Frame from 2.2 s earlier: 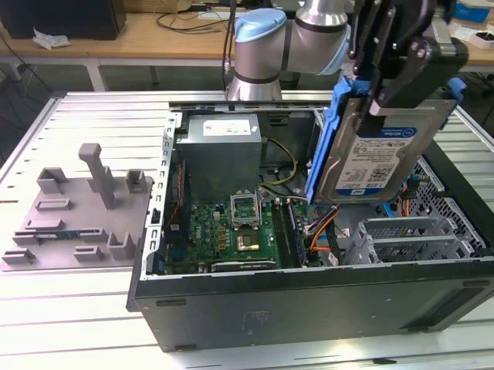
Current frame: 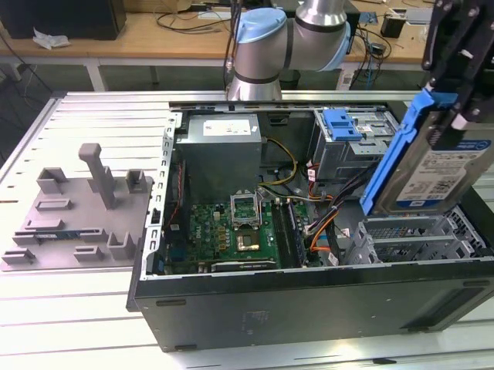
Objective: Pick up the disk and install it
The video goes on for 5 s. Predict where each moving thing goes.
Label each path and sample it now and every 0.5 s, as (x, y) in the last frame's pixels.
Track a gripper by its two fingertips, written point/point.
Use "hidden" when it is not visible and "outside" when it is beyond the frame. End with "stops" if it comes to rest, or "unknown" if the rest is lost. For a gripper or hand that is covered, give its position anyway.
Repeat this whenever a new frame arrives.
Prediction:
hard disk in blue caddy: (438, 155) (452, 158) (452, 158) (452, 158) (452, 158) (452, 158) (452, 159) (452, 159) (451, 160) stops
gripper: (425, 131)/(438, 148) (438, 132)/(452, 150) (438, 132)/(452, 150) (438, 132)/(452, 150) (438, 132)/(452, 150) (438, 132)/(452, 150) (438, 133)/(452, 150) (437, 133)/(452, 151) (437, 134)/(451, 152) stops

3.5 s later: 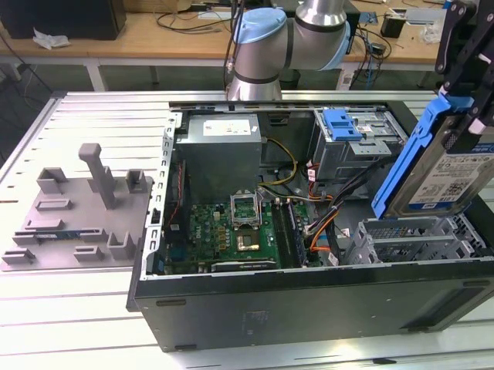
hard disk in blue caddy: (452, 159) (451, 160) (450, 161) (449, 163) (448, 164) (447, 166) (446, 168) stops
gripper: (437, 133)/(452, 151) (437, 134)/(451, 152) (436, 136)/(450, 153) (436, 137)/(450, 155) (435, 139)/(449, 157) (435, 140)/(449, 158) (434, 142)/(448, 160) (434, 143)/(448, 161) stops

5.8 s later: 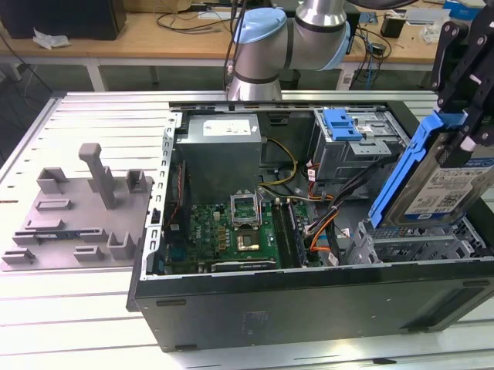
hard disk in blue caddy: (444, 172) (443, 173) (443, 173) (442, 175) (441, 176) (440, 177) (440, 178) (439, 179) (439, 180) stops
gripper: (432, 147)/(445, 165) (431, 148)/(445, 166) (431, 149)/(444, 167) (430, 151)/(443, 169) (429, 152)/(441, 170) (428, 153)/(441, 171) (428, 154)/(440, 172) (428, 155)/(440, 173) (427, 156)/(439, 174) stops

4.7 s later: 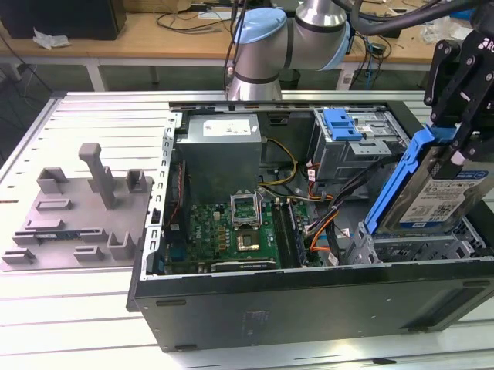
hard disk in blue caddy: (438, 182) (436, 183) (436, 184) (435, 186) (433, 188) (432, 190) (431, 191) (430, 193) (428, 195) (426, 198) (425, 200)
gripper: (426, 158)/(438, 176) (425, 160)/(437, 177) (424, 161)/(436, 179) (423, 163)/(434, 181) (422, 165)/(433, 183) (420, 167)/(431, 185) (419, 169)/(430, 187) (418, 171)/(429, 189) (417, 173)/(427, 191) (415, 176)/(425, 193) (414, 178)/(424, 195)

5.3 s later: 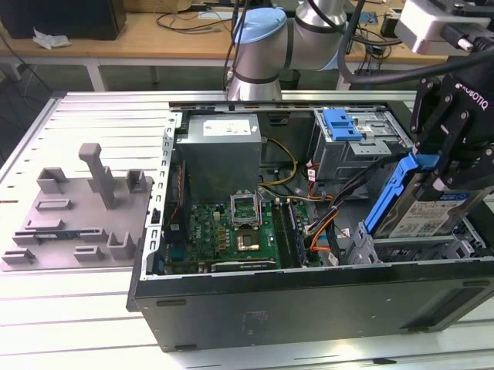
hard disk in blue caddy: (424, 201) (422, 204) (416, 212) (404, 230) (394, 244) stops
gripper: (413, 180)/(423, 197) (411, 182)/(421, 199) (410, 184)/(419, 202) (409, 185)/(419, 203) (407, 181)/(422, 207) (407, 181)/(422, 207) (407, 181)/(422, 207) (407, 181)/(421, 207) (405, 179)/(420, 205) (402, 173)/(417, 197) (398, 167)/(413, 188)

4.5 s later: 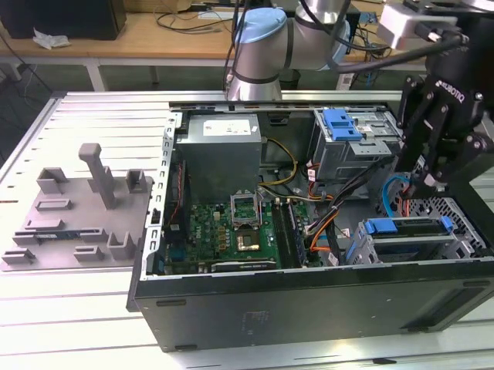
gripper: (402, 173)/(417, 197) (398, 167)/(413, 188) (403, 164)/(419, 183) (411, 163)/(429, 182) (424, 163)/(442, 181) (429, 161)/(449, 178) (431, 160)/(453, 175) (435, 160)/(457, 174) (435, 161)/(455, 175) stops

